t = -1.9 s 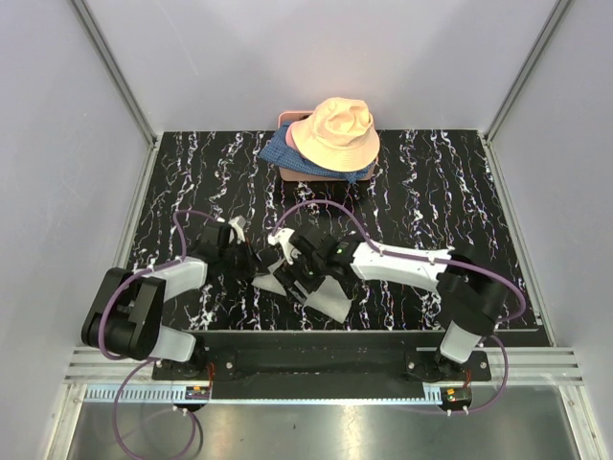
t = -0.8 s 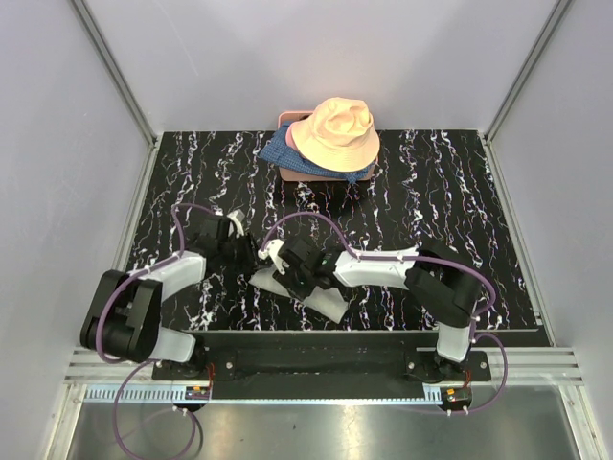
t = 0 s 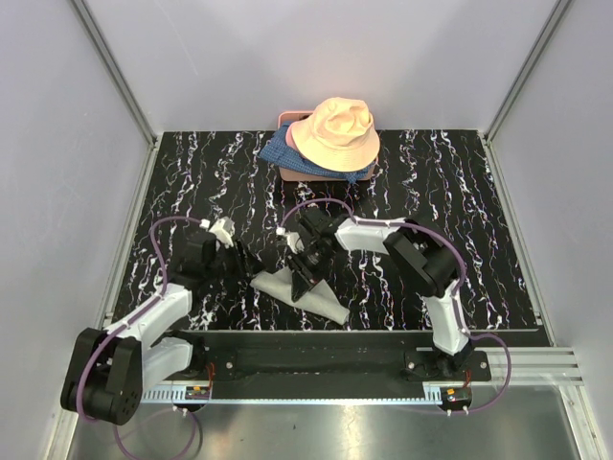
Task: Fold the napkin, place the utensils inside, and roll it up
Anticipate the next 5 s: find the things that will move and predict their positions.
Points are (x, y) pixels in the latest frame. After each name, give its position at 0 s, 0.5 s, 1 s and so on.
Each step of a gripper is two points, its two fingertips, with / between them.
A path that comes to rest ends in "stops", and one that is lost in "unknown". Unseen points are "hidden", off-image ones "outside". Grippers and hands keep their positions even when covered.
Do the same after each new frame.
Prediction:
robot's left gripper: (255, 269)/(265, 266) (264, 274)/(269, 273) (265, 275)/(265, 275) (266, 271)/(266, 271) (267, 270)/(267, 270) (266, 268)/(268, 266) (254, 252)/(264, 248) (259, 267)/(268, 264) (271, 271)/(273, 270) stops
robot's right gripper: (295, 300)/(297, 298) (294, 298)/(296, 298) (290, 284)/(300, 283) (287, 290)/(298, 271) (286, 300)/(295, 277) (290, 292)/(294, 282) (290, 297)/(293, 292) (294, 295)/(296, 293) (296, 291)/(298, 290) (294, 271)/(305, 265) (277, 285)/(292, 265)

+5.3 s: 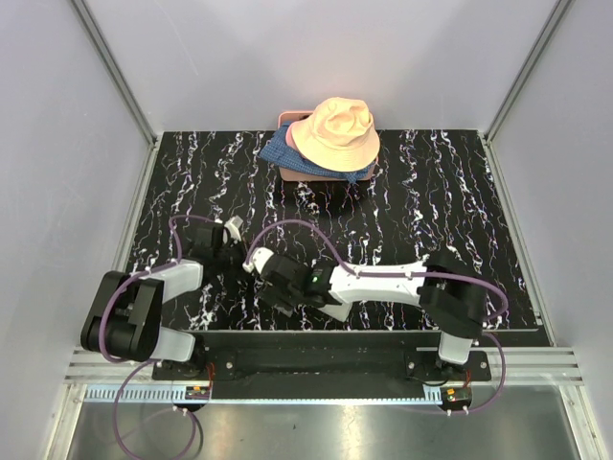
robot's left gripper: (270, 270)/(270, 270) (271, 270)/(271, 270) (266, 268)/(273, 265) (254, 258)/(268, 253) (263, 264)/(277, 261) (276, 266)/(280, 265) (281, 262)/(281, 262) (284, 261)/(284, 261) (284, 261)/(284, 261) (276, 260)/(285, 256) (271, 262)/(283, 258)
robot's right gripper: (282, 302)/(296, 279) (291, 297)/(303, 276) (291, 291)/(296, 284) (293, 293)/(297, 288) (296, 289)/(299, 287) (299, 286)/(301, 285) (301, 265)/(315, 259) (298, 292)/(312, 269) (299, 287)/(308, 268) (299, 280)/(303, 275) (301, 286)/(303, 284)

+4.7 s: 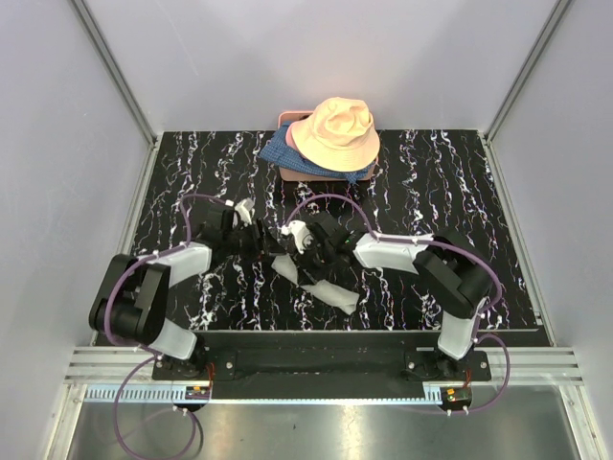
grey rolled napkin: (315, 285) (317, 284) (318, 284) (318, 284) (318, 282) (319, 282) (318, 278) (317, 271) (324, 256) (327, 250) (327, 250)
robot's left gripper: (273, 256)/(285, 251) (271, 267)/(283, 262) (276, 266)/(287, 263) (280, 260)/(290, 259) (289, 258)/(289, 258) (291, 257)/(291, 257) (291, 257)/(292, 256) (271, 239)/(284, 234) (253, 230)/(271, 225) (234, 232)/(258, 227) (203, 224)/(227, 218)
robot's right gripper: (299, 283)/(303, 278) (301, 284)/(303, 283) (302, 282)/(304, 281) (302, 282)/(303, 282) (300, 271)/(310, 267) (299, 284)/(314, 263) (304, 282)/(313, 267) (307, 268)/(313, 263) (314, 248)/(324, 244) (308, 250)/(332, 240) (346, 217)/(374, 213)

